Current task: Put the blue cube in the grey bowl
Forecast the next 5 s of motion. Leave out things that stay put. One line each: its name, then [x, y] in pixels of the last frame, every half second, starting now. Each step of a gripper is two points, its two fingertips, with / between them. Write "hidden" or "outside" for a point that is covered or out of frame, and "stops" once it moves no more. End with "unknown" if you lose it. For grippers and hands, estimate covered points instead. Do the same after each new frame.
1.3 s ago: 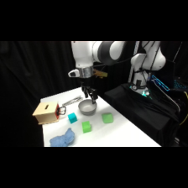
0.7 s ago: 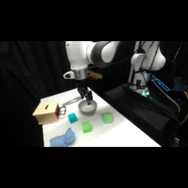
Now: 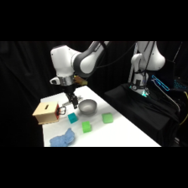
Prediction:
blue cube: [73, 118] [73, 118] [73, 118] [72, 118] [72, 118] [72, 118] [73, 111] [74, 105] [76, 100] [81, 100] [85, 100]
black robot gripper: [71, 103]/[76, 108] [69, 105]/[73, 112] [69, 110]/[73, 116] [70, 112]/[73, 118] [70, 114]/[73, 120] [71, 116]/[73, 121] [72, 110]/[75, 115] [73, 104]/[76, 108] [75, 98]/[78, 103] [80, 98]/[83, 102] [84, 99]/[87, 102]

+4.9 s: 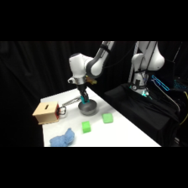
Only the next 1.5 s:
blue cube: [85, 100] [86, 102] [87, 107] [88, 107]
black robot gripper: [83, 98]/[86, 102] [85, 100]/[87, 104] [84, 101]/[88, 106] [84, 98]/[88, 103]

